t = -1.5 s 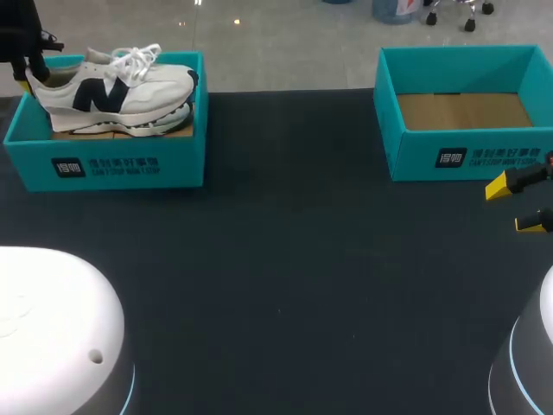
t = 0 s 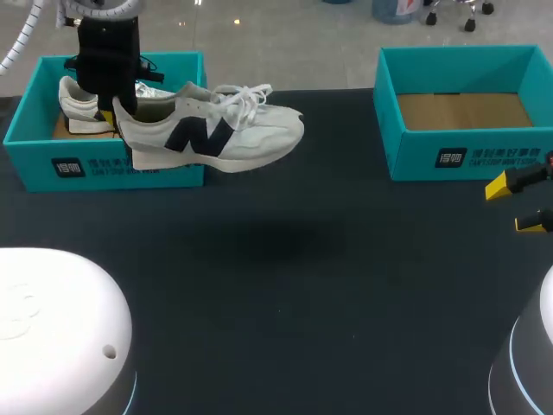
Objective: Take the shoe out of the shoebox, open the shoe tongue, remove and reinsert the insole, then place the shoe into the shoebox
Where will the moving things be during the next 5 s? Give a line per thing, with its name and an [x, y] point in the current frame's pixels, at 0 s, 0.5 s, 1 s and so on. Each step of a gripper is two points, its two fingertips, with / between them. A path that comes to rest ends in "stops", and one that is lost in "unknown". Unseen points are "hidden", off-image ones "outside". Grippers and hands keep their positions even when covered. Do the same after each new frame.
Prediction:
white sneaker with black logo: [207, 130] [239, 161] [270, 192] [296, 224] [303, 246] [309, 258] [313, 265] stops
robot's left gripper: [123, 126]/[116, 125] [162, 146]/[155, 145] [192, 175]/[186, 172] [215, 194]/[210, 191] [232, 218]/[227, 215] [239, 231]/[234, 229] [247, 238]/[235, 232] [265, 228]/[219, 227] [234, 210]/[191, 224] [226, 211]/[187, 228] [218, 193]/[185, 218]

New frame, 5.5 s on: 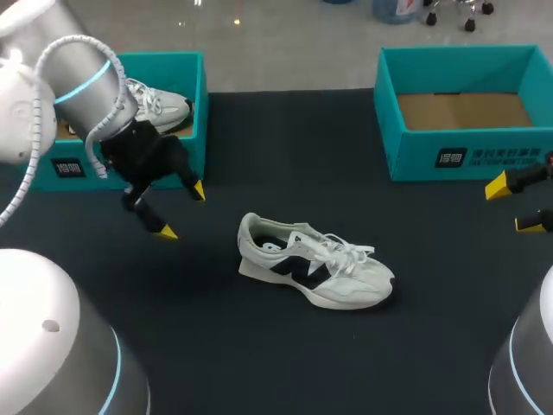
robot's left gripper: [197, 202]/[174, 237] [183, 208]/[173, 248] [187, 224]/[177, 265] [191, 227]/[183, 268] [185, 229]/[186, 266] [186, 241]/[188, 277] [187, 234]/[187, 270] [191, 235]/[191, 272] [205, 225]/[196, 261] [221, 219]/[207, 254] [240, 216]/[223, 248]

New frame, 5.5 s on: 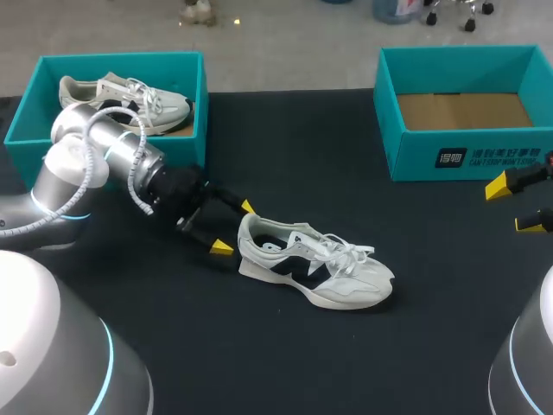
white sneaker with black logo: [313, 265] [313, 265] [313, 265] [313, 265] [312, 263] [311, 261] [309, 257] stops
robot's left gripper: [253, 221]/[232, 251] [261, 225]/[240, 255] [266, 232]/[246, 262] [272, 237]/[252, 267] [271, 241]/[254, 267] [265, 234]/[252, 263] [260, 232]/[250, 263] [252, 231]/[247, 261] [252, 241]/[249, 269] [254, 245]/[250, 273] [254, 246]/[250, 274]

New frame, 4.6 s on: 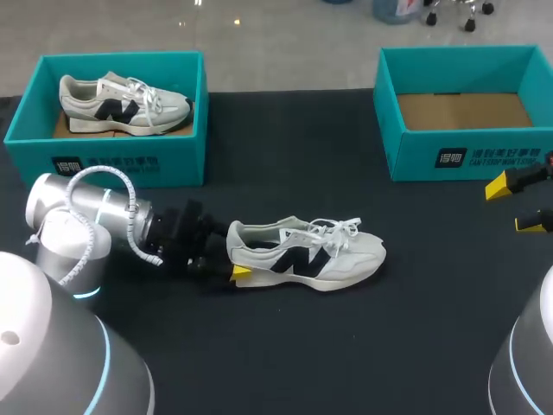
robot's right gripper: [487, 197]/[514, 224] [487, 197]/[514, 224] [487, 197]/[514, 224] [487, 197]/[514, 224] [487, 197]/[514, 224] [487, 197]/[514, 224] [486, 199]/[514, 225] [415, 216]/[458, 231] [393, 222]/[441, 235] [366, 226]/[419, 229] [324, 211]/[376, 205]

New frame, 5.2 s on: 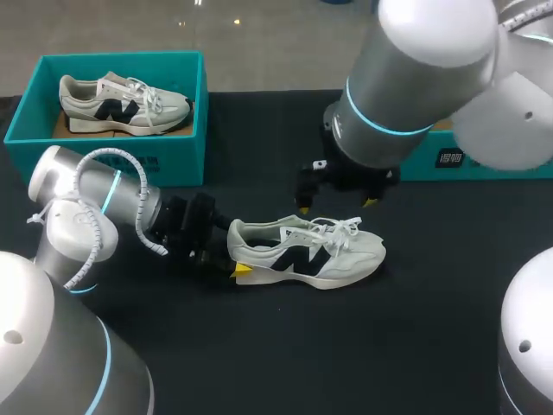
robot's right gripper: [305, 209]/[357, 202] [268, 226]/[318, 217] [248, 236]/[296, 226] [264, 232]/[310, 222] [273, 238]/[317, 228] [287, 241]/[328, 231] [307, 230]/[324, 228] [318, 223]/[331, 222] [339, 223]/[340, 223] [357, 227]/[359, 227] [365, 238]/[368, 238]

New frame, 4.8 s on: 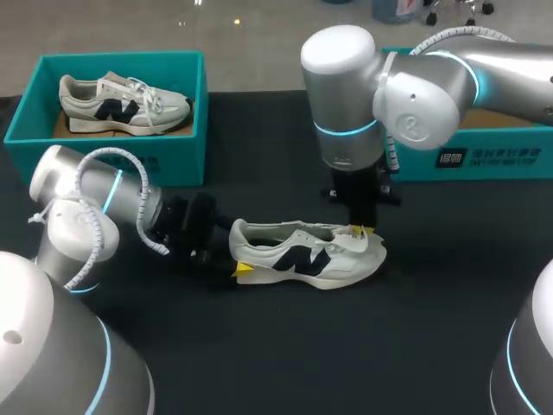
robot's right gripper: [365, 234]/[366, 234] [357, 237]/[379, 240] [339, 214]/[384, 221] [308, 199]/[356, 195] [288, 207]/[330, 185] [294, 215]/[328, 184] [298, 207]/[310, 190] [288, 199]/[288, 199] [283, 215]/[283, 215] [280, 220]/[280, 220] [281, 232]/[281, 232]

